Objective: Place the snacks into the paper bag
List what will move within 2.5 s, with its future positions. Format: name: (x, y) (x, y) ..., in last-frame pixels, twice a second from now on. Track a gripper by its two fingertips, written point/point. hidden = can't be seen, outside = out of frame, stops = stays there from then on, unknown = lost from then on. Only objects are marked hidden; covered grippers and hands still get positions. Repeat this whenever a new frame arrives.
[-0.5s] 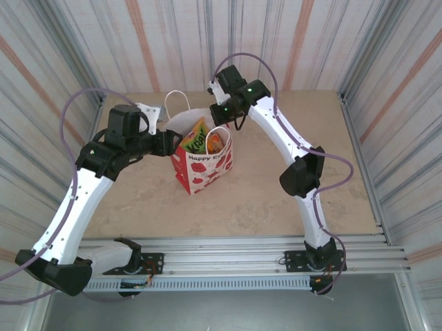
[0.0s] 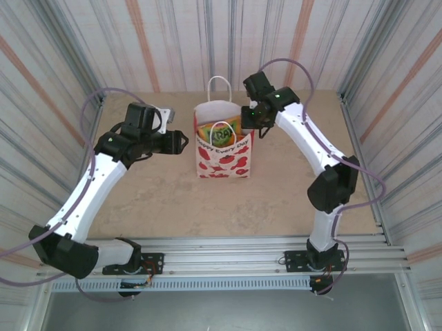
red and white paper bag: (223, 140) (237, 141) stops
green and yellow snack packet: (221, 135) (236, 136) stops
orange snack packet: (235, 142) (250, 146) stops
robot's left gripper: (171, 140)/(187, 141) (174, 140)/(190, 140) (136, 134)/(162, 132) (125, 166)/(150, 164) (129, 159)/(152, 158) (129, 156)/(152, 155)
robot's right gripper: (249, 124)/(250, 124) (260, 121)/(272, 123) (285, 123)/(311, 126) (296, 160)/(319, 162) (291, 157)/(313, 158) (293, 151)/(315, 152)

